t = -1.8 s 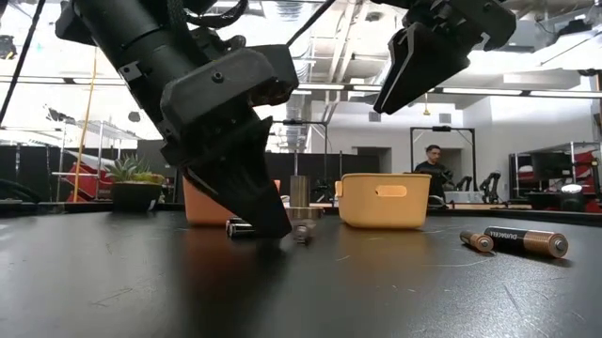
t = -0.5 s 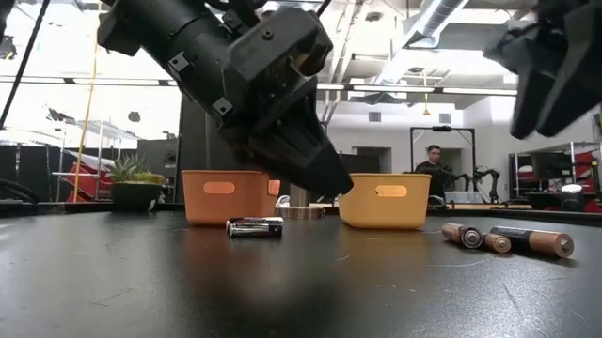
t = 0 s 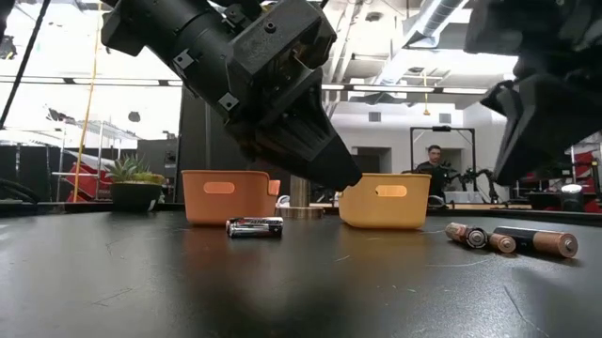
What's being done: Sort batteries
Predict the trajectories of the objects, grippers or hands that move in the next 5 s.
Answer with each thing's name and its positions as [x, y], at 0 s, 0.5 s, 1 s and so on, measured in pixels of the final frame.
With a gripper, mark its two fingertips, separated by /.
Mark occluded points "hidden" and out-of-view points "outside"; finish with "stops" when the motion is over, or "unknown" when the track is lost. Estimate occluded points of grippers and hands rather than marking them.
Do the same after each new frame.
silver Energizer AA battery: [467, 235] [467, 235] [467, 235] [467, 235] [467, 235] [447, 235] [414, 234] [379, 234] [351, 234] [336, 233] [336, 235]
left gripper: [355, 183]/[358, 177] [353, 185]/[357, 179] [354, 200]/[357, 194] [356, 199]/[360, 193] [357, 198]/[361, 192] [359, 196]/[363, 190] [361, 194]/[366, 188] [339, 216]/[356, 194] [319, 236]/[347, 204] [320, 242]/[353, 214] [322, 245]/[345, 226]
right gripper: [504, 184]/[496, 179] [491, 203]/[483, 198] [473, 205]/[467, 200] [468, 219]/[461, 214] [472, 221]/[466, 216] [459, 227]/[451, 222] [437, 225]/[430, 219] [420, 198]/[414, 192] [415, 178]/[408, 173] [424, 178]/[416, 172] [428, 178]/[420, 173]

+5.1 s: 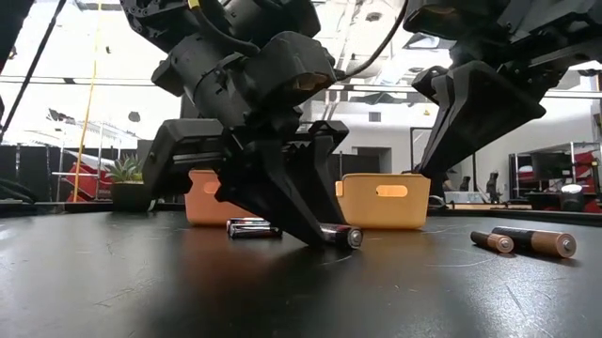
silver Energizer AA battery: [337, 236] [340, 236] [354, 230] [310, 152] [256, 156] hidden hidden hidden hidden hidden hidden
thin silver and black AAA battery: [255, 231] [255, 231] [255, 231] [255, 231] [255, 231] [255, 231] [255, 231] [255, 231] [255, 231] [267, 233] [267, 233]
left gripper: [323, 245]/[342, 228] [323, 245]/[337, 233] [334, 238]/[346, 224] [296, 156]/[305, 148] [246, 158]/[252, 153] [230, 159]/[236, 154] [262, 105]/[267, 101] [250, 182]/[255, 177] [243, 209]/[253, 204] [247, 238]/[257, 230] [249, 239]/[256, 232]
right gripper: [428, 178]/[420, 173] [428, 178]/[420, 173] [434, 131]/[425, 128] [438, 98]/[432, 93] [439, 91]/[433, 86] [438, 91]/[433, 86] [463, 103]/[456, 99] [553, 133]/[546, 129] [553, 164]/[546, 160] [541, 160]/[532, 154] [535, 158]/[527, 152]

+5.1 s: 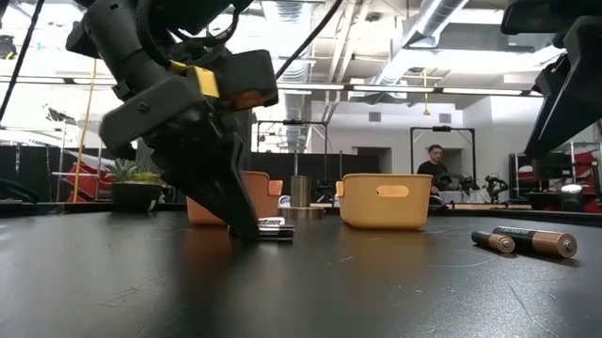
thin silver and black AAA battery: [266, 233] [261, 115] hidden hidden hidden hidden hidden hidden hidden hidden hidden
black and copper Duracell AA battery: [534, 241] [534, 241] [534, 241] [534, 241] [524, 240] [511, 239] [487, 253] [459, 271] [314, 299] [122, 325] hidden
thin black and copper AAA battery: [493, 242] [493, 242] [493, 242] [493, 242] [477, 242] [457, 241] [447, 241] [440, 240] stops
left gripper: [249, 238]/[256, 232] [249, 119]/[255, 115] [228, 142]/[233, 138] [230, 136]/[235, 131] [234, 123]/[239, 116] [237, 110]/[244, 101] [233, 129]/[240, 121] [227, 156]/[235, 150] [223, 172]/[231, 168] [205, 176]/[218, 172] [180, 180]/[200, 176]
right gripper: [534, 158]/[526, 152] [534, 158]/[526, 152] [536, 155]/[528, 150] [560, 207]/[542, 202] [551, 232]/[534, 223] [532, 247]/[519, 232] [501, 213]/[491, 201] [467, 167]/[460, 159] [429, 131]/[424, 127] [400, 112]/[392, 108] [396, 100]/[386, 96]

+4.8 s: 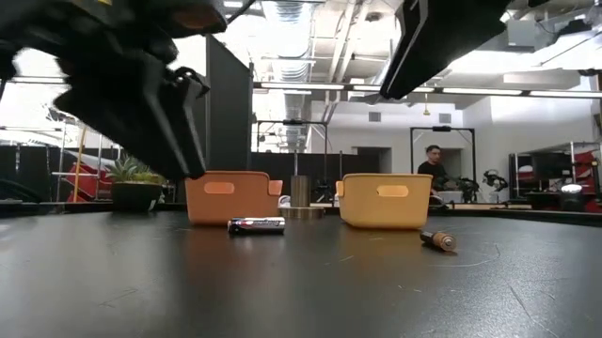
right gripper: [394, 99]/[383, 95] [398, 101]/[390, 97] [401, 102]/[396, 97] [407, 89]/[401, 84] [416, 59]/[409, 53] [424, 28]/[417, 22] [440, 5]/[434, 1] [428, 13]/[420, 7] outside outside outside

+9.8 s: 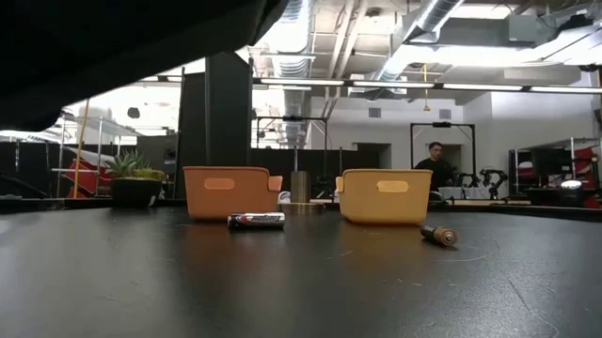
left gripper: outside outside outside outside [103, 277]/[124, 253] [88, 100]/[102, 86] outside outside outside outside outside

